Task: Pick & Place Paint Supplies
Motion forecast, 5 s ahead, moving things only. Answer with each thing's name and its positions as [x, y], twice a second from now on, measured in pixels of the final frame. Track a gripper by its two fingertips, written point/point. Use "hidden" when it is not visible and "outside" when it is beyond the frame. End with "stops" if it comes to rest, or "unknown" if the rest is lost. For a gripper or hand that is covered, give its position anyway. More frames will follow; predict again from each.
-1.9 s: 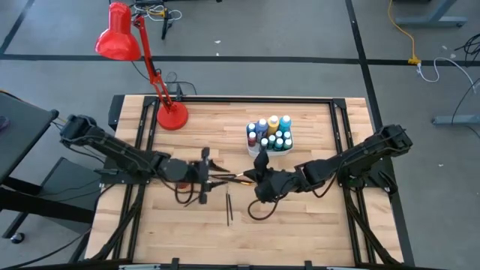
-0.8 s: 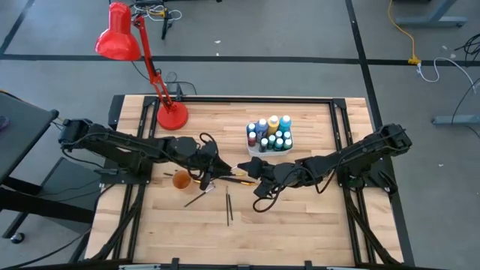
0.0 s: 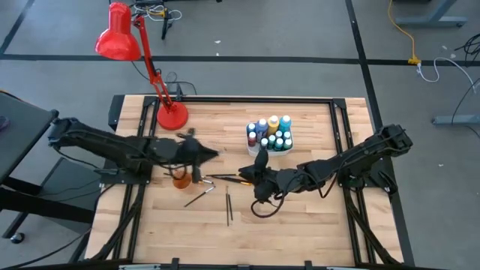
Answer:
thin black paintbrush with pale tip: [207, 158] [188, 163] [187, 170] [185, 175] [183, 176] [182, 177] [182, 177] [182, 177] [182, 177] hidden hidden
black paintbrush with yellow bristles: [231, 180] [231, 180] [231, 180] [231, 180] [231, 180] [231, 180] [231, 180] [231, 180] [232, 177] [227, 184] [218, 198]
robot's left gripper: [219, 153]/[219, 154] [197, 155]/[198, 157] [193, 167]/[194, 168] [195, 169]/[196, 171] [196, 168]/[197, 171] [196, 168]/[198, 173] [196, 168]/[199, 173] [196, 168]/[199, 173] [196, 168]/[199, 173] [202, 169]/[204, 175] [220, 177]/[218, 185]
robot's right gripper: [239, 174]/[238, 170] [239, 172]/[239, 168] [239, 173]/[238, 168] [229, 170]/[230, 166] [225, 185]/[225, 183] [239, 178]/[239, 171] [243, 178]/[244, 172] [244, 174]/[244, 168] [245, 173]/[245, 172] [244, 172]/[244, 172] [231, 181]/[231, 181]

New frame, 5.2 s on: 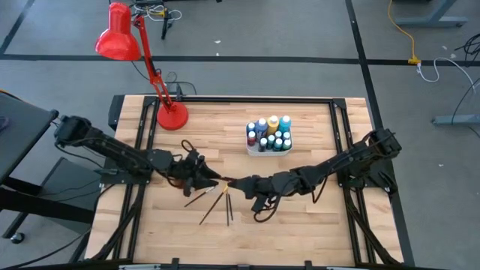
black paintbrush with yellow bristles: [214, 205] [211, 191] [210, 181] [208, 174] [201, 172] [187, 175] [184, 176] stops
robot's left gripper: [221, 178]/[218, 184] [221, 175]/[219, 181] [222, 173]/[221, 177] [222, 172]/[222, 173] [211, 161]/[211, 163] [192, 179]/[191, 181] [193, 179]/[193, 181] [193, 178]/[192, 182] [192, 171]/[191, 175] [194, 164]/[194, 174] [196, 164]/[195, 174]
robot's right gripper: [228, 184]/[228, 184] [226, 171]/[226, 171] [225, 162]/[225, 162] [226, 163]/[225, 162] [235, 152]/[235, 150] [236, 155]/[236, 153] [232, 163]/[232, 161] [229, 168]/[229, 165] [231, 175]/[231, 172] [244, 191]/[245, 185] [249, 188]/[249, 184]

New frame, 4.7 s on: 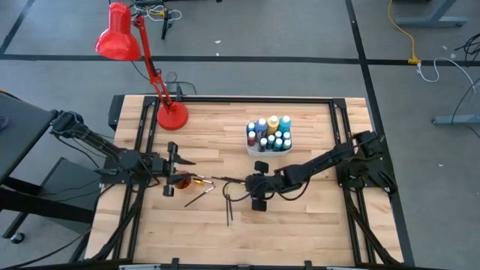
thin dark paintbrush: [230, 180] [230, 180] [230, 181] [229, 182] [228, 185] [228, 186] [223, 186] [215, 185] stops
black paintbrush with orange bristles: [233, 180] [233, 180] [232, 181] [230, 183] [229, 186] stops
robot's left gripper: [196, 164]/[195, 174] [196, 165]/[195, 174] [196, 165]/[195, 174] [196, 165]/[195, 174] [196, 165]/[195, 174] [196, 165]/[195, 174] [196, 165]/[194, 174] [211, 171]/[210, 180] [221, 177]/[221, 185] [217, 175]/[217, 182] [218, 172]/[219, 179]
robot's right gripper: [246, 190]/[246, 185] [249, 186]/[249, 182] [248, 185]/[249, 181] [247, 184]/[247, 183] [246, 187]/[246, 186] [245, 190]/[245, 188] [242, 187]/[242, 187] [226, 170]/[226, 170] [220, 174]/[219, 174] [221, 178]/[221, 178] [224, 177]/[224, 177]

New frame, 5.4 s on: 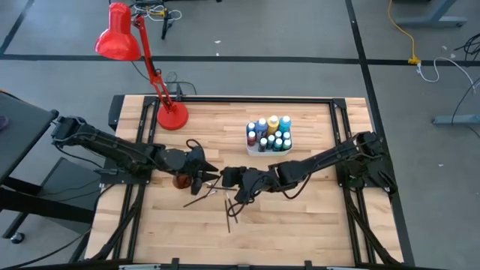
thin dark paintbrush: [214, 185] [214, 185] [213, 180] [212, 177] [212, 175] [210, 174] [211, 171] [204, 164] [188, 167] [184, 175] [184, 176]
robot's left gripper: [218, 171]/[219, 178] [219, 171]/[219, 177] [219, 169]/[220, 175] [219, 171]/[219, 171] [219, 169]/[219, 171] [219, 166]/[220, 172] [219, 168]/[219, 169] [213, 157]/[213, 158] [196, 163]/[196, 163] [192, 170]/[193, 172] [192, 169]/[193, 174]
robot's right gripper: [221, 171]/[220, 171] [221, 171]/[220, 171] [218, 168]/[218, 168] [219, 168]/[219, 168] [219, 165]/[219, 165] [219, 165]/[219, 165] [220, 168]/[218, 167] [226, 168]/[225, 166] [232, 170]/[231, 167] [229, 175]/[228, 172] [227, 180]/[227, 177]

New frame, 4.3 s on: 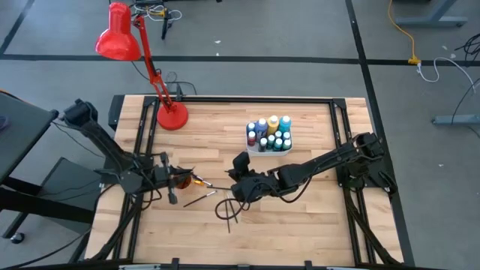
thin brown paintbrush: [241, 174] [241, 174] [241, 174] [241, 174] [241, 174] [241, 174] [241, 174] [240, 181] [229, 182] [215, 182] [203, 180]
robot's left gripper: [193, 171]/[193, 172] [192, 169]/[193, 174] [191, 168]/[193, 173] [188, 166]/[188, 171] [187, 165]/[187, 171] [187, 165]/[188, 171] [188, 167]/[189, 173] [191, 173]/[191, 179] [205, 169]/[204, 177] [212, 171]/[212, 179] [215, 170]/[214, 175]
robot's right gripper: [229, 174]/[228, 171] [227, 179]/[226, 175] [237, 176]/[237, 172] [256, 183]/[258, 176] [257, 182]/[259, 174] [260, 179]/[260, 175] [260, 180]/[260, 180] [253, 184]/[253, 184] [234, 183]/[234, 183] [219, 170]/[219, 170] [217, 162]/[217, 162]

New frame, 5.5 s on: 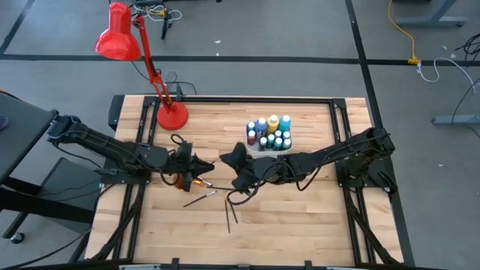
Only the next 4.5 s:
thin brown paintbrush: [203, 171] [189, 162] [186, 170] [185, 174] stops
robot's left gripper: [214, 168]/[214, 169] [197, 154]/[197, 154] [195, 165]/[196, 166] [195, 165]/[196, 166] [196, 163]/[197, 167] stops
robot's right gripper: [221, 159]/[219, 157] [236, 147]/[237, 143] [230, 157]/[230, 153] [226, 166]/[226, 161] [230, 186]/[229, 180] [245, 189]/[245, 183] [246, 194]/[246, 185] [246, 194]/[247, 186] [247, 191]/[247, 189] [247, 183]/[247, 183]

